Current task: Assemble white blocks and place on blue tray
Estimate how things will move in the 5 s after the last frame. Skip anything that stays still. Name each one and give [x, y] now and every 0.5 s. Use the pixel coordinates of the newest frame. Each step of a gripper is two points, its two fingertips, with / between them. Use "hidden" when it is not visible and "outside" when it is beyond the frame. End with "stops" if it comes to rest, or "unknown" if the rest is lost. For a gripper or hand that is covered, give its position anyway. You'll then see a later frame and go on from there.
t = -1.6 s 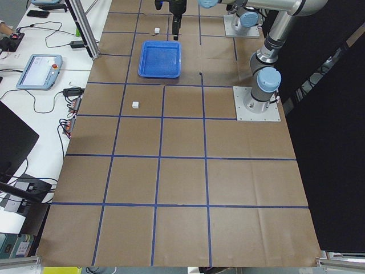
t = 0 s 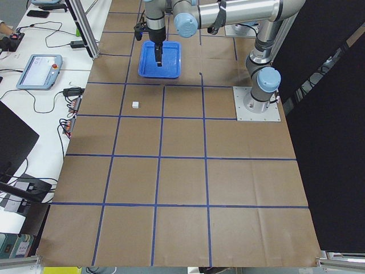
small white block: [135, 104] [135, 104] [135, 104] [135, 104] [136, 104] [138, 98] [142, 85] [151, 67] [155, 66] [160, 64] [162, 63]
small white block: hidden hidden hidden [157, 30] [157, 30] [157, 30] [157, 30] hidden hidden [159, 7] hidden
robot's left gripper: [160, 66]/[161, 55] [142, 84]/[145, 73] [133, 103]/[136, 92] [132, 108]/[135, 97] [133, 107]/[135, 101] [133, 104]/[135, 100] [139, 86]/[143, 84] [149, 68]/[154, 67] [158, 60]/[163, 60] [160, 64]/[165, 63] [157, 58]/[167, 58]
robot's right gripper: outside [168, 3]/[156, 0] [165, 13]/[153, 12] [165, 25]/[153, 24] [166, 30]/[154, 29] [164, 31]/[152, 30] [162, 32]/[153, 31] [160, 33]/[155, 33] [159, 31]/[154, 31] [159, 22]/[154, 22] [165, 16]/[160, 15]

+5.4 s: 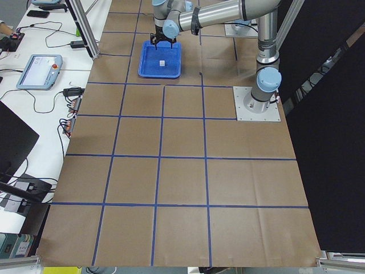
small white block: hidden hidden [160, 38] [161, 50] [162, 56] [163, 58] stops
robot's left gripper: [158, 50]/[172, 48] [167, 42]/[181, 36] [171, 36]/[184, 29] [170, 33]/[178, 24] [168, 32]/[171, 22] [169, 33]/[169, 22] [169, 34]/[171, 23] stops
robot's right gripper: [167, 17]/[162, 16] [165, 26]/[161, 25] [162, 43]/[158, 42] [163, 55]/[158, 54] [165, 60]/[160, 60] stops

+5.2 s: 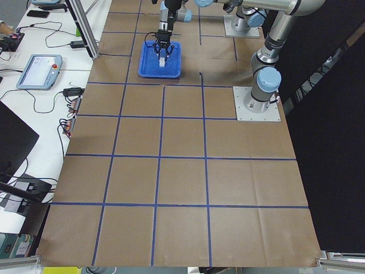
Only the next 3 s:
robot's right gripper: [165, 63]/[159, 62] [166, 63]/[159, 62] [167, 59]/[155, 56] [166, 41]/[155, 37] [170, 22]/[162, 16] [175, 4]/outside outside

